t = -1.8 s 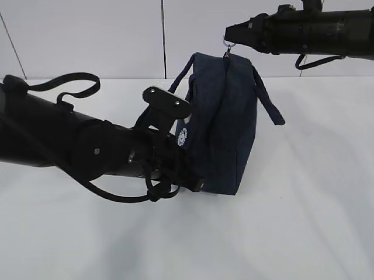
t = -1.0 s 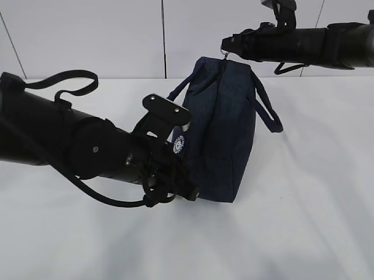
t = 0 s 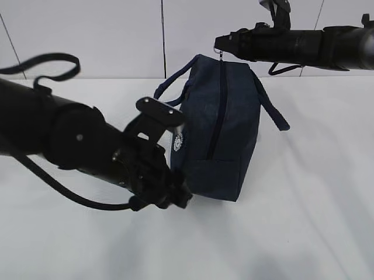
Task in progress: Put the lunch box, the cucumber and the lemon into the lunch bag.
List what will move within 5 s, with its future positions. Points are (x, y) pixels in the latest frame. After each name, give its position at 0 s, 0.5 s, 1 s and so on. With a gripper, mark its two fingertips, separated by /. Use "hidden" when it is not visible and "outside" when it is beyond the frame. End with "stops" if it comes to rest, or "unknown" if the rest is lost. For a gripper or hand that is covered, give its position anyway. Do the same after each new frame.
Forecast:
navy blue lunch bag: (216, 128) (215, 128) (214, 129) (214, 130) (207, 130) (192, 123) (187, 111) (185, 100) (186, 87) (183, 79) (190, 90)
robot's left gripper: (188, 189)/(210, 204) (155, 76)/(180, 78) (193, 64)/(217, 60) (216, 83)/(237, 77) (224, 93)/(224, 93) (212, 85)/(212, 85) (213, 57)/(213, 57) (231, 48)/(231, 48) (234, 24)/(234, 24) (232, 9)/(232, 9) (232, 17)/(232, 17)
robot's right gripper: (216, 42)/(216, 42) (216, 42)/(216, 42) (215, 42)/(215, 42) (214, 44)/(214, 44) (214, 44)/(214, 44) (213, 41)/(213, 42) (212, 38)/(212, 38) (214, 38)/(215, 38) (217, 34)/(217, 34) (215, 28)/(215, 28) (220, 28)/(225, 30)

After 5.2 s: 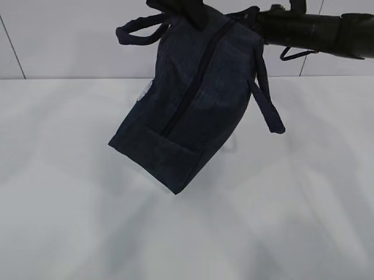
navy blue lunch bag: (194, 98) (185, 101) (187, 114) (190, 125) (184, 123) stops
robot's left gripper: (235, 27)/(235, 27) (232, 38)/(232, 38) (241, 58)/(241, 58) (206, 94)/(207, 94) (177, 45)/(201, 41) outside outside outside outside stops
robot's right gripper: (223, 17)/(232, 22) outside outside outside outside outside outside stops

